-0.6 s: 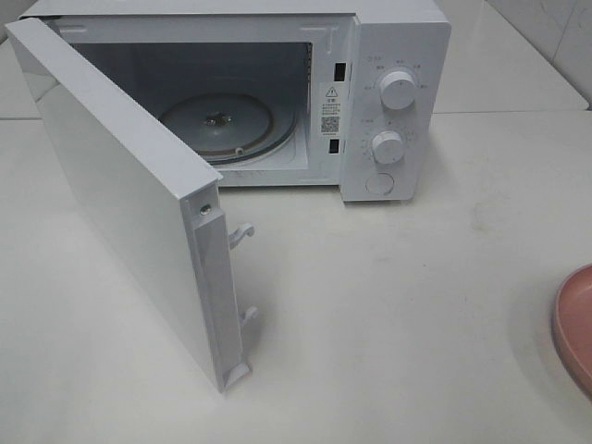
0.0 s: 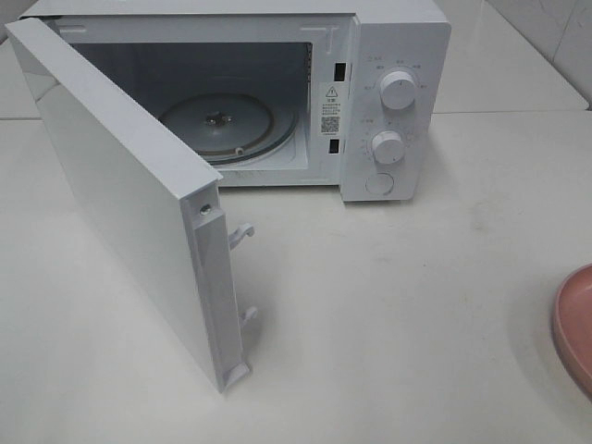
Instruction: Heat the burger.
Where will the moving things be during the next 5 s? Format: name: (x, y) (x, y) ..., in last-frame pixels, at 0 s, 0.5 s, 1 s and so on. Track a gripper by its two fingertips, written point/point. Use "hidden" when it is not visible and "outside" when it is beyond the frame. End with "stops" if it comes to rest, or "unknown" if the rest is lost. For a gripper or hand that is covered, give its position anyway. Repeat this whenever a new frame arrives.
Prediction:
white microwave door: (134, 196) (134, 196) (134, 196) (134, 196) (134, 196) (134, 196) (134, 196) (166, 165) (190, 133) (192, 115) (192, 111)
black robot gripper: outside outside outside outside outside outside (78, 148)/(92, 195) (129, 141)/(152, 183) (200, 123)/(234, 156) (261, 99)/(303, 125) (293, 102)/(338, 128)

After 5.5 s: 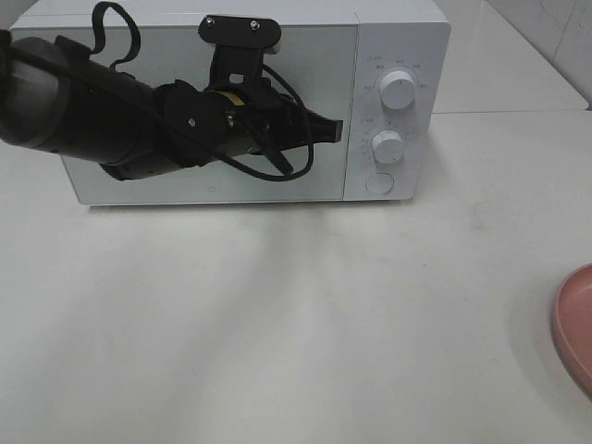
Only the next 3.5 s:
black robot gripper: (297, 105)/(340, 130) (276, 101)/(318, 125) (295, 201)/(308, 235) outside outside outside outside outside

